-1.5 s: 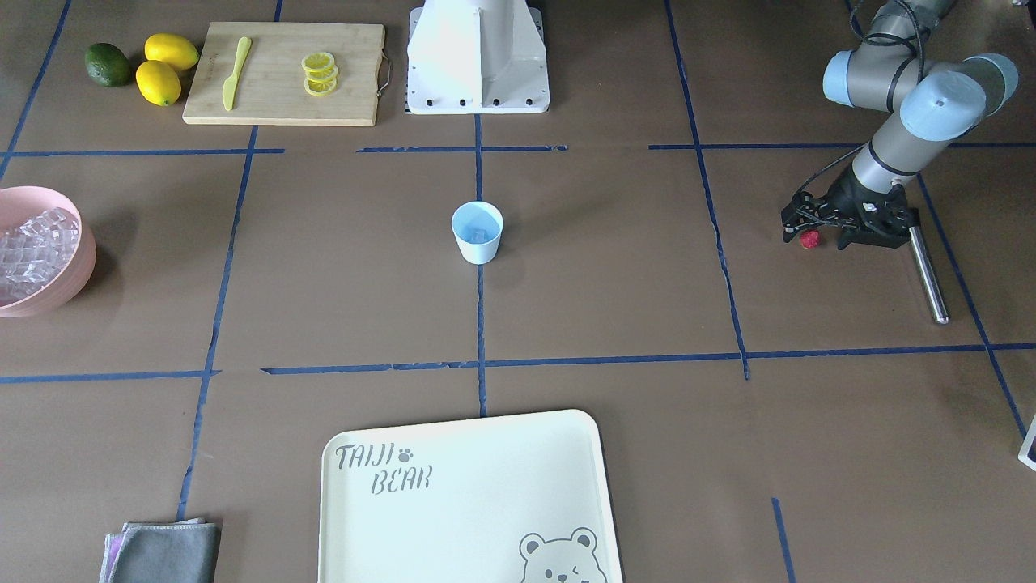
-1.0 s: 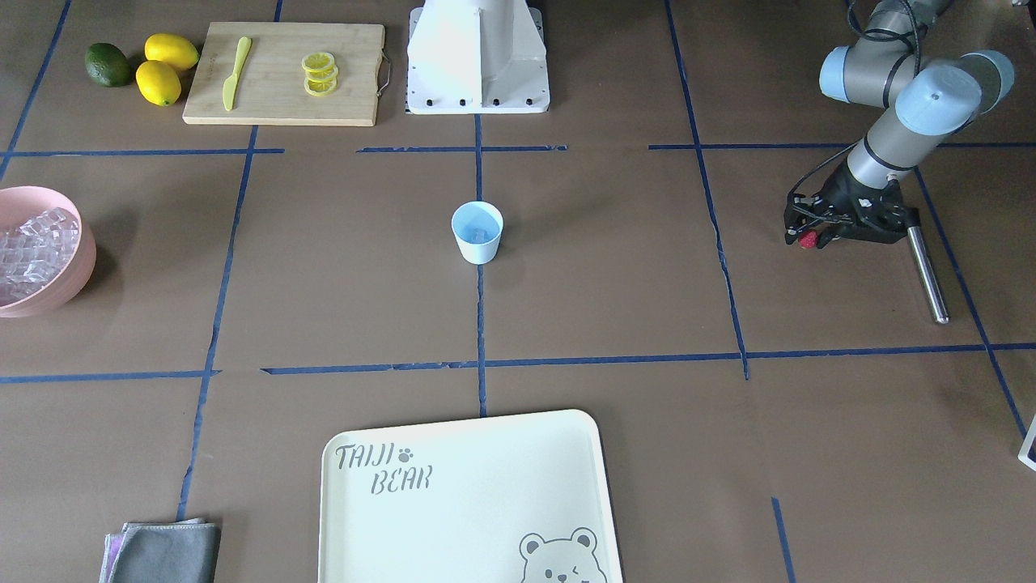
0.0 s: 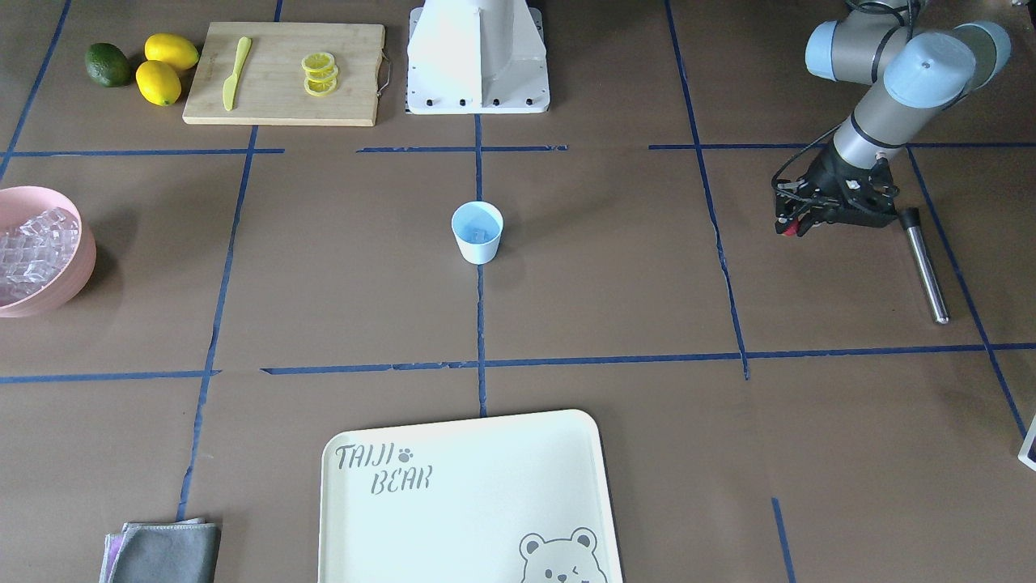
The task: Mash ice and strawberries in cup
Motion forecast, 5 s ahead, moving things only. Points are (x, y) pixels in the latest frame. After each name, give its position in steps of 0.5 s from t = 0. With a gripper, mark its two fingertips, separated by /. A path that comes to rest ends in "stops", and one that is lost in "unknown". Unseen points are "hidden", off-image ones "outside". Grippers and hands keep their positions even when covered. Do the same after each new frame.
red strawberry: (792, 228) (684, 204) (576, 181) (480, 178) (473, 192) (472, 210) (469, 236) stops
robot's left gripper: (795, 233)/(778, 231) (735, 222)/(716, 221) (582, 184)/(562, 185) (485, 183)/(465, 184) (482, 203)/(462, 205) (491, 206)/(456, 209) (506, 203)/(446, 206) (594, 215)/(533, 211) (798, 219)/(733, 203) (982, 196)/(915, 179) (1015, 221)/(953, 207)

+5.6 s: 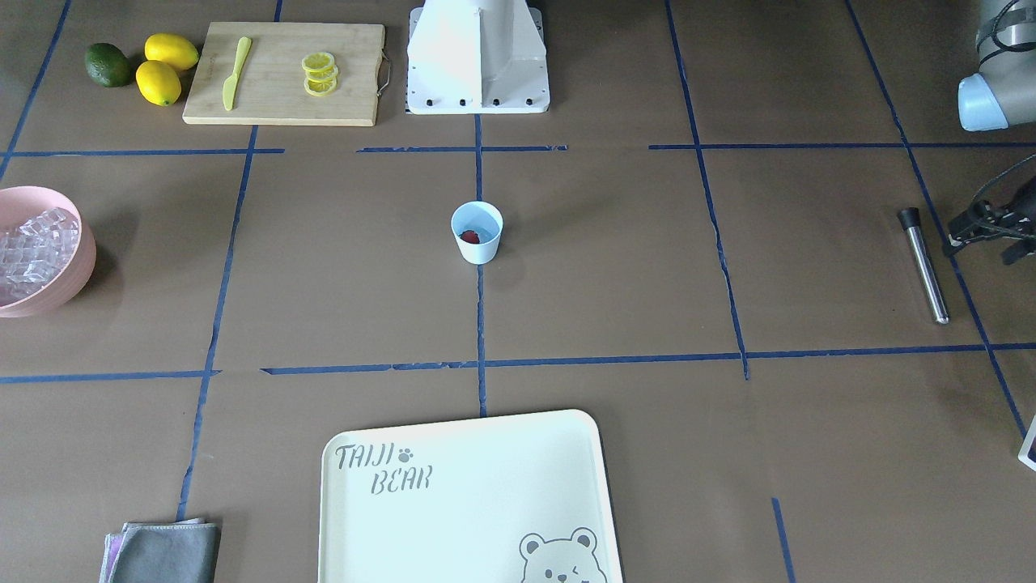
steel muddler with black tip: (924, 264) (924, 264) (924, 264) (924, 264) (924, 264) (922, 267) (911, 277) (842, 272) (732, 255) (623, 238) (546, 212)
robot's left gripper: (1001, 260)/(946, 253) (981, 283)/(927, 277) (968, 297)/(915, 291) (958, 297)/(906, 291) (949, 298)/(907, 292) (931, 299)/(914, 297) (921, 310)/(903, 305) (884, 334)/(866, 325) (814, 320)/(796, 305) (625, 274)/(613, 255) (494, 221)/(483, 201)

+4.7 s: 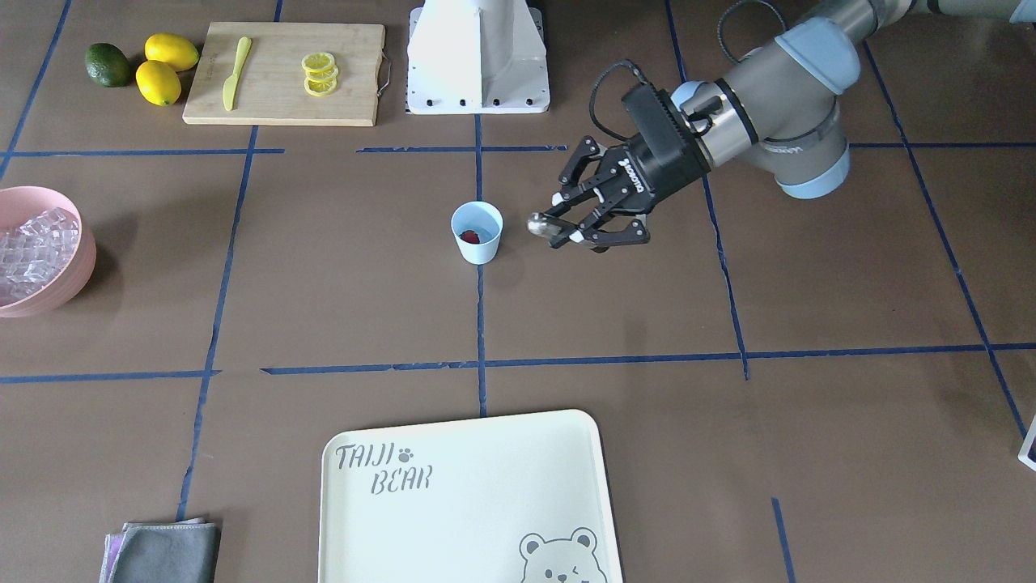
steel muddler with black tip: (571, 230) (524, 195) (476, 160) (457, 161) (461, 174) (464, 183) (466, 188) (468, 192) (465, 183) (500, 181) (600, 195)
robot's left gripper: (552, 247)/(542, 228) (462, 193)/(451, 172) (429, 134)/(420, 112) (441, 154)/(434, 136) (446, 170)/(439, 153) (451, 179)/(444, 163) (458, 188)/(451, 173) (453, 183)/(446, 168) (444, 184)/(433, 166) (458, 188)/(443, 172) (538, 204)/(521, 192)

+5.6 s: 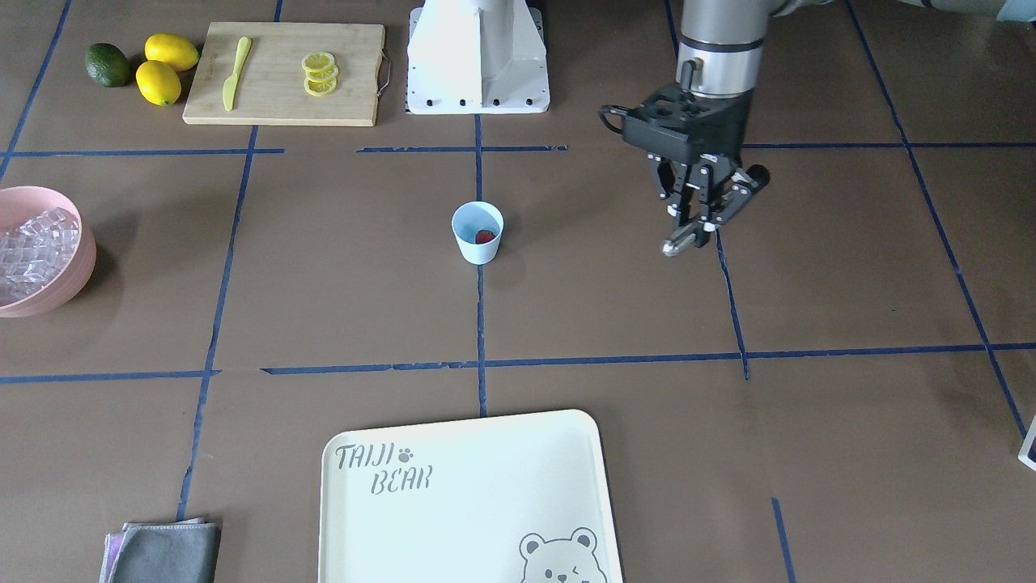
steel muddler with black tip: (715, 211) (887, 234) (926, 242) (948, 247) (952, 251) (925, 252) (916, 254) stops
robot's left gripper: (702, 245)/(683, 237) (888, 264)/(864, 258) (981, 270)/(960, 269) (985, 272)/(966, 272) (966, 288)/(949, 289) (934, 287)/(918, 288) (932, 287)/(910, 288) (948, 286)/(896, 287) (997, 286)/(941, 281) outside outside

